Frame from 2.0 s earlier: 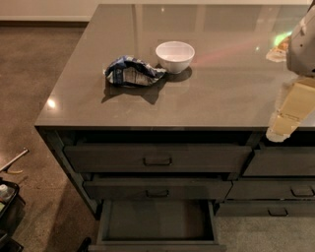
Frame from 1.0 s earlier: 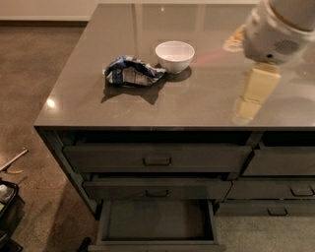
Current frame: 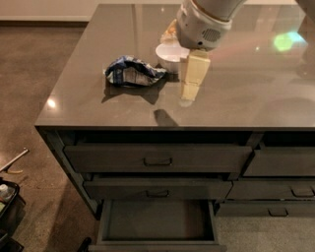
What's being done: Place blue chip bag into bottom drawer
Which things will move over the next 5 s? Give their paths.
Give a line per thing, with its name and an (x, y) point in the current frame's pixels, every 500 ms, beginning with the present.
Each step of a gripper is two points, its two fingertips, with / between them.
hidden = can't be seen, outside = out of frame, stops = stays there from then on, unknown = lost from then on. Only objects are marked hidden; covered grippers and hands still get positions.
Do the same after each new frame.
blue chip bag: (134, 72) (134, 72) (134, 72) (134, 72) (134, 72) (133, 72) (127, 68) (125, 68) (125, 69) (127, 73) (134, 59)
robot gripper: (185, 103)/(163, 41) (183, 104)/(165, 44) (171, 93)/(152, 41) (158, 79)/(136, 29) (151, 79)/(130, 31) (145, 80)/(128, 41) (137, 75)/(127, 53) (133, 69)/(128, 58) (132, 64)/(129, 60) (135, 63)/(132, 58) (143, 49)/(140, 43)

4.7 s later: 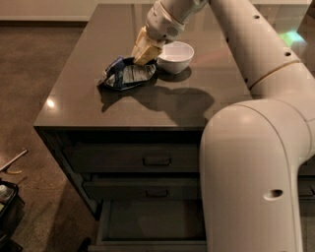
blue chip bag: (128, 74) (136, 52) (120, 29) (154, 69) (183, 121) (185, 145) (188, 165) (193, 190) (188, 218) (178, 234) (174, 236)
robot gripper: (136, 63)/(133, 58) (147, 42)/(144, 35) (133, 17)/(131, 11) (165, 60)/(165, 54) (189, 114)/(190, 108) (193, 145)/(194, 140) (195, 163)/(196, 158) (197, 183)/(198, 178) (193, 213)/(194, 209) (185, 231)/(186, 227) (180, 234)/(181, 230)

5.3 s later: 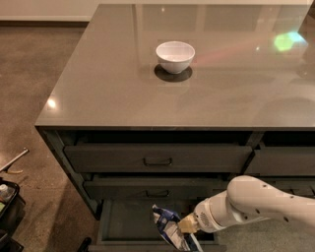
blue chip bag: (175, 229) (169, 223) (167, 220) (167, 221) (169, 218) (171, 219) (173, 220) (176, 221) (179, 226) (181, 228) (182, 228)
robot gripper: (180, 226)/(181, 223) (173, 219)/(174, 216) (171, 216)/(172, 213) (171, 217)/(172, 214) (173, 215)/(174, 212) (175, 216)/(176, 213) (178, 217)/(178, 214) (180, 219)/(180, 216) (182, 221)/(183, 219) (184, 223)/(185, 220) (185, 223)/(186, 220)

